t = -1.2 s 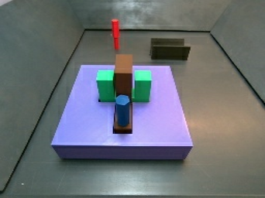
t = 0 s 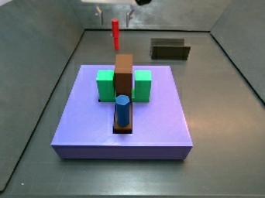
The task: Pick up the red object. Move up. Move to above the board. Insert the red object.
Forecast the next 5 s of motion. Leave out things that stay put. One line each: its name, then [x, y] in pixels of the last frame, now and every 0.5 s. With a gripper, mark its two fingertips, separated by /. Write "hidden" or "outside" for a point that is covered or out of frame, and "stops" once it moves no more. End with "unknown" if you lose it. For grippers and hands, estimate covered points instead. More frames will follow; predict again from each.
gripper: [126, 26]/[102, 25] [125, 31]/[102, 30] [119, 31]/[108, 31] [119, 31]/[108, 30] [119, 30]/[108, 29] [119, 22]/[108, 21] outside outside outside outside outside

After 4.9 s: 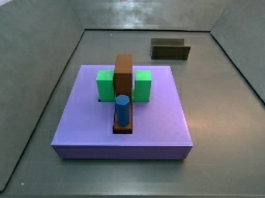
red peg: hidden hidden [131, 41] [127, 43] [125, 48] [125, 53] [126, 58] [127, 62] [126, 62] [126, 62] [126, 65]
gripper: outside outside [144, 25]/[125, 25] [135, 41]/[118, 40] [133, 44]/[117, 42] [134, 47]/[117, 46] [135, 56]/[119, 55] [135, 58]/[119, 57] [134, 59]/[118, 56] [135, 59]/[120, 57] [133, 62]/[118, 60]

